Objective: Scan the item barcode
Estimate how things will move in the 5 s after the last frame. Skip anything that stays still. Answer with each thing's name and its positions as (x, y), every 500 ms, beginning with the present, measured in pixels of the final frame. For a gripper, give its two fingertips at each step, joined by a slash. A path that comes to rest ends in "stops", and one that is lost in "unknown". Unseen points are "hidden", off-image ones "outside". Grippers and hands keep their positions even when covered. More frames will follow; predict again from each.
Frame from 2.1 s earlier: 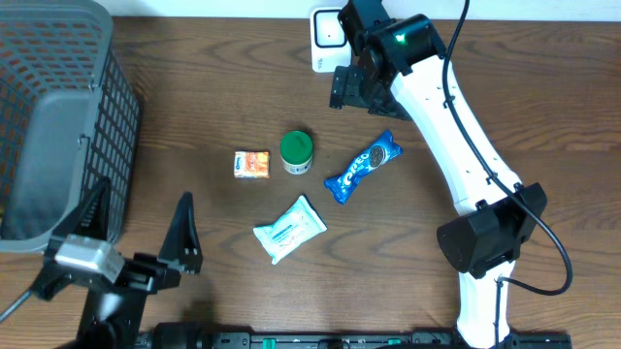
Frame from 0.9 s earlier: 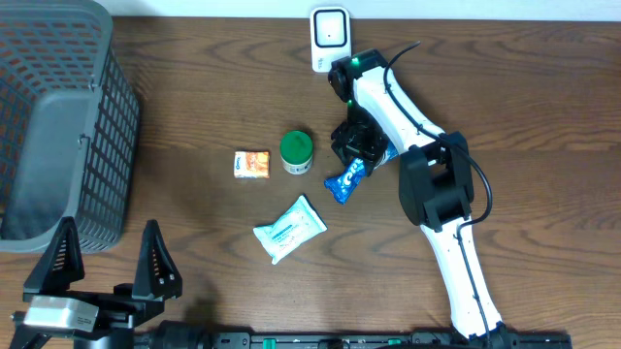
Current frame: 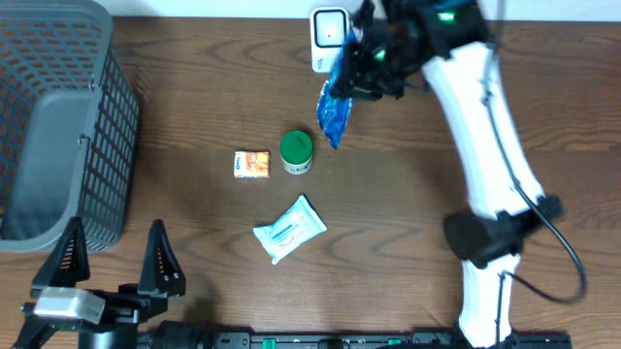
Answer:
blue Oreo packet: (336, 92) (312, 99) (288, 124) (291, 120) (301, 110) (325, 57) (319, 30) (312, 25) (302, 26) (339, 46) (453, 101)
robot's left gripper: (79, 218)/(156, 219) (98, 221)/(170, 222) (112, 230)/(180, 230) (113, 230)/(180, 230) (115, 233)/(183, 233) (116, 234)/(184, 235) (135, 267)/(196, 268) stops
robot's right gripper: (333, 91)/(333, 91) (304, 115)/(304, 115) (283, 144)/(282, 144) (275, 150)/(275, 150) (285, 152)/(285, 152) (322, 51)/(322, 50) (323, 18)/(323, 18) (316, 20)/(316, 20) (305, 17)/(305, 18) (311, 40)/(311, 40) (508, 78)/(508, 78)

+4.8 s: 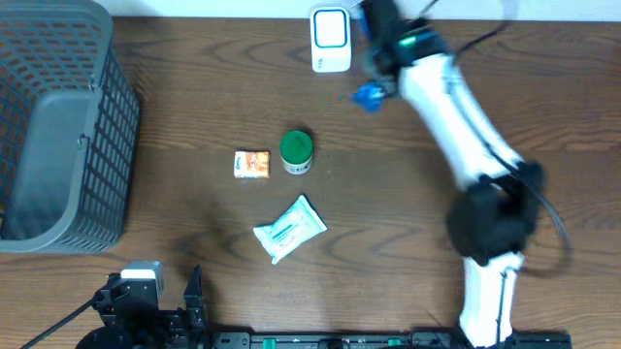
blue Oreo packet: (368, 60) (580, 162) (592, 203) stops
white jar with green lid: (296, 152) (296, 152) (296, 152) (296, 152) (296, 152) (296, 152) (301, 157) (320, 156) (348, 136) (356, 120) hidden
robot's right gripper: (392, 69)/(392, 69) (604, 150)/(604, 150) (591, 173)/outside (421, 83)/(459, 108) (267, 121)/(314, 130) (275, 136)/(320, 146) (284, 156)/(310, 161) (326, 148)/(355, 155) (329, 134)/(359, 142) (338, 116)/(369, 121) outside/(364, 4)

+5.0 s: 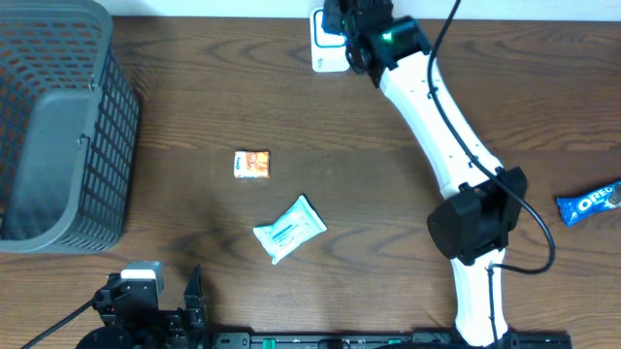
small orange tissue pack: (251, 164) (251, 164) (251, 164) (251, 164) (251, 164) (251, 164) (251, 164) (251, 164) (251, 164) (254, 165) (285, 167)
robot's right gripper: outside/(364, 4) (323, 17)/(349, 16) (346, 32)/(373, 26) (475, 79)/(507, 88) (573, 145)/(598, 164) (611, 127)/outside (475, 62)/(520, 91) (244, 138)/(290, 135) (234, 161)/(277, 166) (240, 161)/(273, 167) (272, 168)/(296, 171)

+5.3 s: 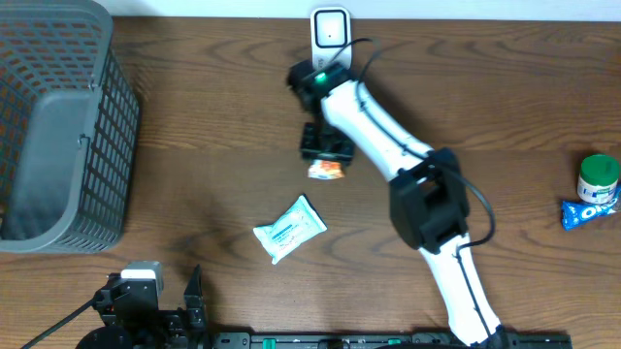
small orange tissue pack: (326, 167) (345, 166) (350, 153) (337, 112) hidden hidden hidden hidden (535, 138) (559, 161) (559, 161)
robot's right gripper: (317, 164)/(339, 167) (348, 167)/(372, 171) (340, 153)/(358, 156) (327, 112)/(343, 113) (322, 26)/(346, 28) (324, 18)/(345, 19) (326, 19)/(346, 18) (415, 51)/(437, 47) (529, 132)/(554, 136) (538, 133)/(587, 147) (375, 122)/(412, 132)

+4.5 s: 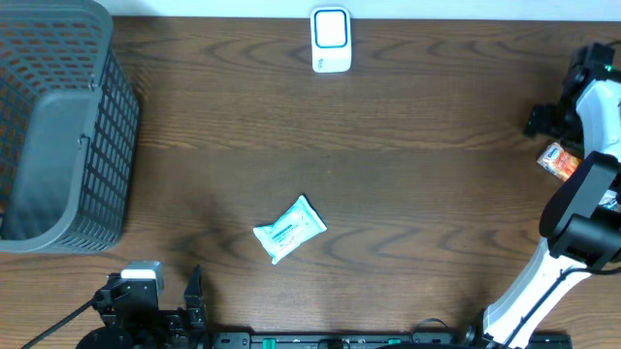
pale teal wipes packet: (289, 229) (289, 229) (289, 229) (289, 229) (286, 229) (276, 225) (279, 241) (279, 246) (279, 246) (279, 246) (277, 253)
robot's right gripper: (538, 133)/(587, 147) (375, 122)/(412, 132) (257, 218)/(294, 224) (264, 208)/(290, 227) (279, 221)/(288, 228) (268, 213)/(268, 213) (262, 218)/(289, 227) (268, 208)/(300, 197) (273, 250)/(284, 209) (273, 246)/(278, 218) (282, 245)/(282, 245)

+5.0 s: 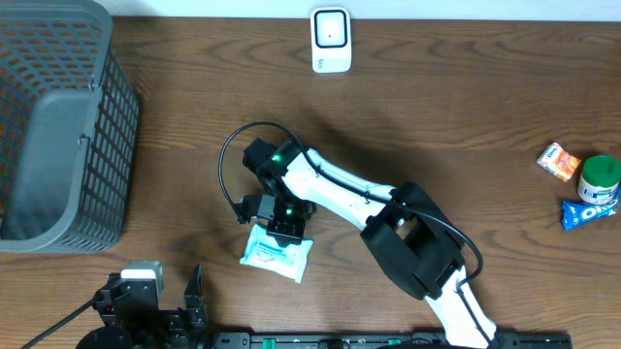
pale teal wipes packet: (277, 253) (277, 259) (277, 264) (278, 261) (284, 221) (293, 189) (312, 184) (332, 179) (333, 182) (333, 186) (346, 185)
robot's right gripper: (282, 245)/(282, 245) (260, 259)/(283, 234) (262, 280)/(273, 258) (286, 255)/(286, 254) (291, 214)/(293, 215) (283, 191)/(284, 192) (288, 194)/(289, 196) (334, 186)/(335, 187) (320, 174)/(343, 183) (332, 183)/(351, 195) (346, 180)/(358, 188)

